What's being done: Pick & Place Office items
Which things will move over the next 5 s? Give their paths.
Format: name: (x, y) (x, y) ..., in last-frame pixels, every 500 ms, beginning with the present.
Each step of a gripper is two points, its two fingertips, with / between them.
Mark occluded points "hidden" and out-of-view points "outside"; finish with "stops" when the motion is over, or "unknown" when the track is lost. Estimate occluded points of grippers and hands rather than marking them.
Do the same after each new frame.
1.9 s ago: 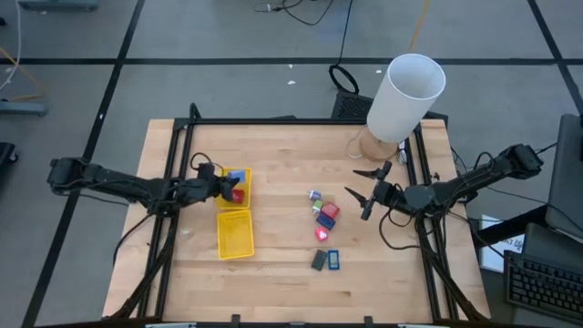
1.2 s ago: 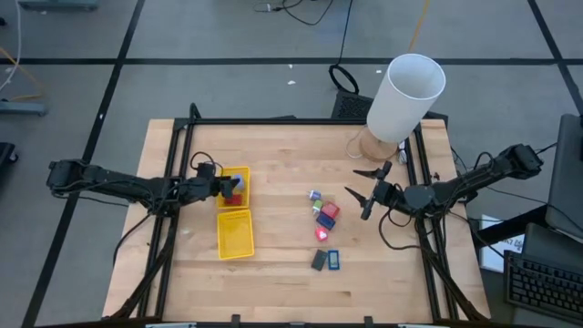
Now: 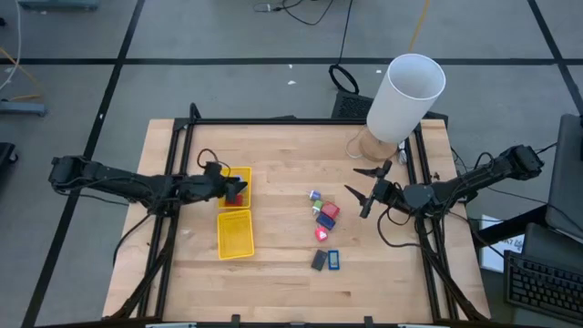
robot's left gripper: (240, 179)/(247, 183) (242, 181)/(252, 185) (228, 183)/(240, 186) (240, 179)/(250, 182) (242, 184)/(252, 188) (243, 181)/(252, 186) (251, 177)/(258, 187) (255, 184)/(260, 198) (250, 189)/(252, 203) (244, 188)/(245, 202) (244, 187)/(245, 200)
robot's right gripper: (345, 184)/(353, 169) (345, 184)/(353, 169) (345, 184)/(353, 169) (345, 184)/(353, 169) (345, 184)/(353, 169) (345, 184)/(353, 169) (341, 197)/(346, 183) (332, 217)/(335, 202) (329, 214)/(333, 201) (330, 214)/(334, 201) (333, 210)/(336, 197)

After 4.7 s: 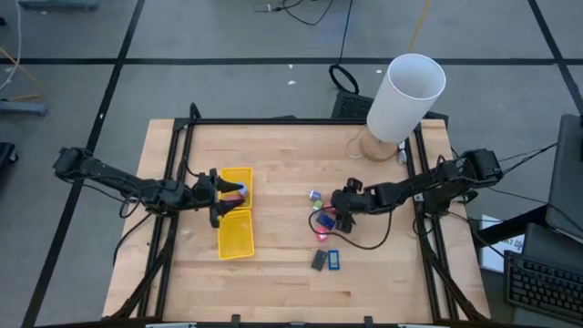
red rectangular stamp: (330, 209) (329, 208) (328, 207) (328, 207) (328, 207) (328, 207) (329, 206) (326, 204) (319, 207) (317, 206) (319, 200)
robot's left gripper: (244, 187)/(245, 200) (244, 187)/(245, 200) (244, 187)/(245, 200) (244, 187)/(245, 200) (244, 187)/(245, 200) (244, 187)/(245, 200) (244, 187)/(245, 200) (244, 187)/(245, 200) (250, 189)/(252, 200) (268, 195)/(271, 207) (291, 197)/(294, 206)
robot's right gripper: (333, 212)/(337, 198) (332, 210)/(335, 196) (333, 212)/(335, 199) (330, 214)/(332, 201) (330, 213)/(332, 201) (330, 213)/(332, 202) (332, 212)/(333, 200) (330, 212)/(331, 199) (322, 215)/(322, 202) (320, 213)/(321, 199) (322, 206)/(324, 192)

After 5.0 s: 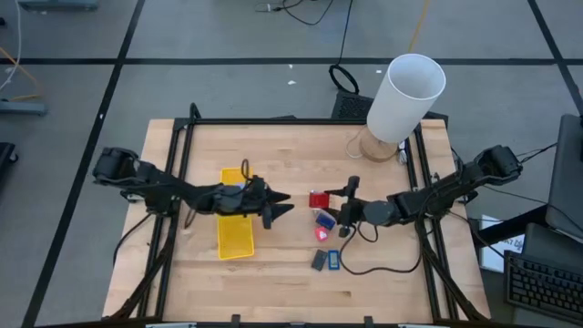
red rectangular stamp: (319, 200) (319, 200) (319, 200) (319, 199) (314, 195) (287, 188) (259, 181) (237, 176) (236, 180) stops
robot's left gripper: (291, 197)/(294, 206) (309, 197)/(314, 205) (314, 196)/(319, 202) (316, 197)/(319, 201) (316, 193)/(318, 198) (296, 183)/(299, 189) (246, 173)/(249, 177) (235, 175)/(239, 179) (232, 179)/(236, 183) stops

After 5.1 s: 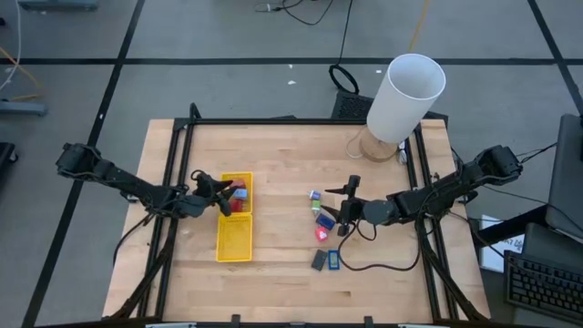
small green stamp: (315, 207) (315, 207) (315, 207) (315, 208) (315, 209) (315, 209) (313, 210) (266, 212) (261, 210) (260, 211) hidden
robot's left gripper: (233, 182)/(238, 186) (234, 182)/(238, 186) (233, 181)/(237, 185) (233, 181)/(237, 185) (233, 181)/(237, 185) (233, 181)/(237, 185) (234, 181)/(238, 185) (245, 189)/(246, 195) (244, 185)/(247, 197) (251, 194)/(254, 209) (265, 204)/(264, 222)
robot's right gripper: (321, 205)/(324, 191) (321, 207)/(324, 193) (317, 213)/(319, 198) (313, 217)/(314, 204) (313, 215)/(314, 205) (313, 213)/(314, 203) (313, 214)/(313, 203) (312, 215)/(311, 205) (313, 207)/(314, 199) (311, 211)/(312, 194) (310, 212)/(311, 195)

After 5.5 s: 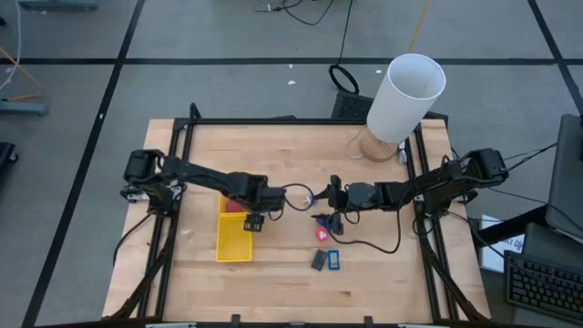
robot's left gripper: (260, 197)/(258, 214) (258, 203)/(256, 216) (260, 206)/(259, 213) (269, 200)/(269, 207) (257, 189)/(258, 197) (240, 189)/(242, 196) (234, 192)/(238, 198) (237, 198)/(241, 204) (241, 199)/(244, 205) stops
robot's right gripper: (311, 215)/(311, 199) (311, 215)/(311, 199) (311, 215)/(311, 199) (312, 215)/(312, 199) (317, 213)/(317, 197) (338, 205)/(337, 189) (344, 203)/(344, 187) stops

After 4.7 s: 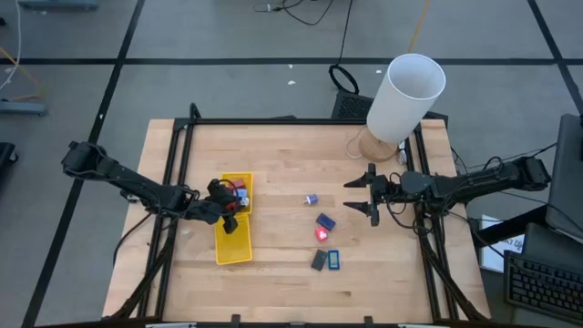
robot's left gripper: (242, 199)/(245, 205) (243, 197)/(245, 202) (248, 200)/(248, 206) (251, 203)/(251, 209) (252, 204)/(252, 209) (251, 202)/(252, 208) (251, 202)/(252, 208) (251, 202)/(252, 208) (251, 202)/(252, 208) (251, 202)/(252, 208) (253, 193)/(258, 201)
robot's right gripper: (344, 202)/(344, 186) (344, 202)/(344, 186) (340, 206)/(340, 190) (327, 236)/(325, 220) (321, 239)/(318, 222) (322, 243)/(318, 229) (320, 240)/(318, 229) (320, 238)/(318, 228) (320, 235)/(318, 225) (322, 233)/(320, 223) (320, 229)/(317, 218)

